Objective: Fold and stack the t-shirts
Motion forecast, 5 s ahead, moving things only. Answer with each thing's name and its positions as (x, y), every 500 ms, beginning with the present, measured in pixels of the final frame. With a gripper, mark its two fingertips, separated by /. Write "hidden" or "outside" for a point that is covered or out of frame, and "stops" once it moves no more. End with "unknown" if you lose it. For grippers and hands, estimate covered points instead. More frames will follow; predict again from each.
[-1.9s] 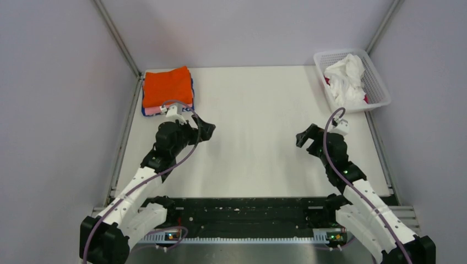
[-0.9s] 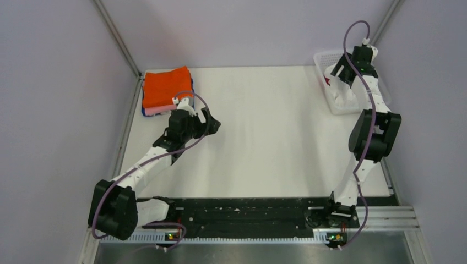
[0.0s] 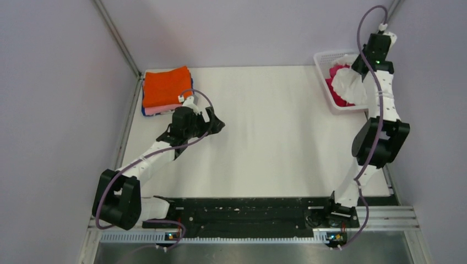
white printed t-shirt: (352, 79) (363, 46) (360, 47) (348, 74) (344, 82) (344, 82) (344, 82) (343, 81) (349, 77) (372, 47) (323, 52)
robot's right gripper: (358, 66)/(358, 66) outside (380, 13)/(380, 13) (338, 62)/(357, 66) (360, 74)/(379, 80) (347, 88)/(358, 90) (342, 95)/(351, 96) (342, 94)/(342, 94) (370, 64)/(370, 64) outside outside

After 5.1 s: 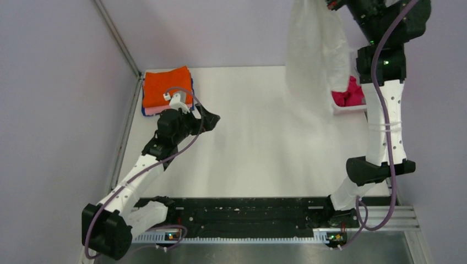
white printed t-shirt: (316, 53) (239, 95) (257, 115) (261, 117) (261, 117) (261, 116) (254, 109) (258, 125) (256, 142) stops
robot's left gripper: (202, 120)/(218, 116) (189, 129)/(205, 123) (194, 140)/(211, 132) (198, 159)/(211, 152) (207, 149)/(212, 146) (208, 141)/(208, 141) (186, 100)/(186, 100) (134, 105)/(134, 105) (155, 89)/(155, 89) (183, 104)/(183, 104) (184, 90)/(201, 82)
robot's right gripper: outside (269, 25)/(269, 25) (299, 92)/(318, 99) (303, 128)/(320, 136) (297, 138)/(309, 145) (292, 131)/(292, 131) (322, 95)/(322, 95) (363, 87)/(363, 87) (343, 82)/(343, 82) (295, 100)/(295, 100) (284, 81)/(301, 87)

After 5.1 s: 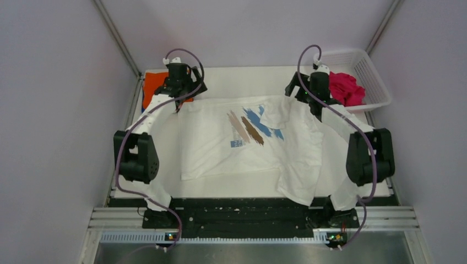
white printed t-shirt: (254, 141) (254, 141) (250, 133) (248, 125) stops
robot's left gripper: (187, 95)/(205, 87) (209, 138)/(226, 132) (210, 121)/(226, 114) (205, 112)/(221, 104) (171, 151)/(187, 138) (173, 158)/(183, 148) (179, 153)/(183, 147) (184, 148)/(184, 148) (181, 145)/(181, 145) stops
robot's right gripper: (287, 88)/(304, 94) (281, 137)/(298, 144) (275, 126)/(291, 133) (278, 117)/(295, 124) (294, 128)/(311, 137) (295, 129)/(312, 139) (296, 130)/(314, 140) (298, 131)/(316, 141) (291, 157)/(307, 162) (291, 173)/(301, 177) (292, 172)/(292, 172)

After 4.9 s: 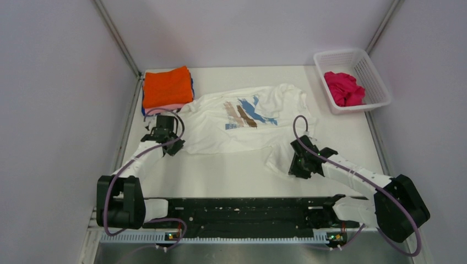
white printed t-shirt: (250, 125) (249, 118) (245, 103) (261, 125) (255, 140) (252, 160) (252, 157) (252, 156) (254, 154) (255, 150) (255, 150)
robot's left gripper: (180, 147)/(180, 147) (181, 135)/(181, 135) (158, 86)/(158, 86) (115, 81)/(115, 81) (123, 79)/(123, 79) (178, 104)/(178, 104) (186, 97)/(201, 86) (212, 116)/(229, 109) (211, 131)/(227, 125) (208, 132)/(225, 126) (193, 127)/(210, 119)
robot's right gripper: (291, 173)/(295, 174) (294, 144)/(294, 144) (332, 82)/(332, 82) (404, 52)/(404, 52) (421, 34)/(421, 34) (324, 69)/(324, 69) (291, 80)/(308, 84) (285, 102)/(302, 107) (278, 99)/(294, 104) (270, 73)/(285, 77) (273, 96)/(290, 99)

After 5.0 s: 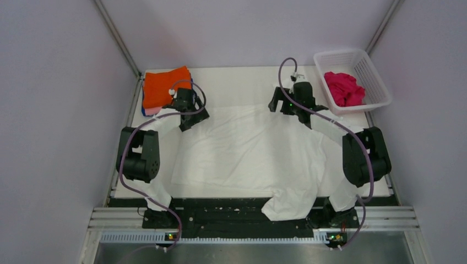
white printed t-shirt: (255, 150) (255, 150) (255, 150) (255, 149) (255, 147) (255, 147) (255, 147) (255, 146) (255, 146) (256, 144) (259, 129)
robot's left gripper: (191, 126)/(207, 117) (191, 119)/(200, 113) (197, 111)/(198, 111) (201, 98)/(201, 98) (199, 95)/(209, 81) (204, 98)/(216, 85) (203, 88)/(215, 76) (201, 84)/(215, 74) (207, 107)/(223, 100) (206, 113)/(222, 106) (202, 104)/(217, 96)
robot's right gripper: (270, 105)/(288, 108) (269, 131)/(286, 135) (270, 131)/(286, 135) (271, 131)/(287, 135) (273, 132)/(290, 136) (275, 131)/(292, 135) (277, 133)/(295, 137) (280, 130)/(299, 134) (290, 109)/(308, 113) (285, 109)/(303, 112) (283, 92)/(301, 94)

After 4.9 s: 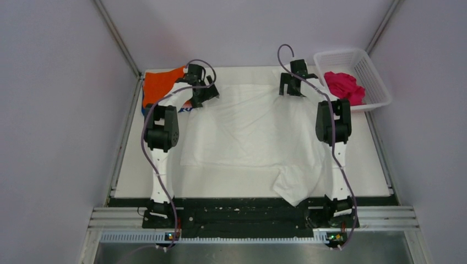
robot's left gripper: (202, 106)/(217, 97) (204, 100)/(219, 92) (195, 116)/(214, 108) (179, 162)/(193, 150) (183, 162)/(189, 154) (191, 151)/(191, 151) (188, 155)/(188, 155) (188, 155)/(188, 155) (188, 156)/(188, 156) (184, 163)/(184, 163) (188, 161)/(188, 161)
robot's right gripper: (284, 94)/(301, 96) (283, 86)/(300, 87) (283, 93)/(304, 92) (294, 120)/(313, 126) (289, 122)/(307, 128) (290, 123)/(308, 129) (283, 150)/(303, 152) (289, 189)/(304, 190) (298, 186)/(298, 186) (296, 194)/(296, 194) (292, 169)/(292, 169)

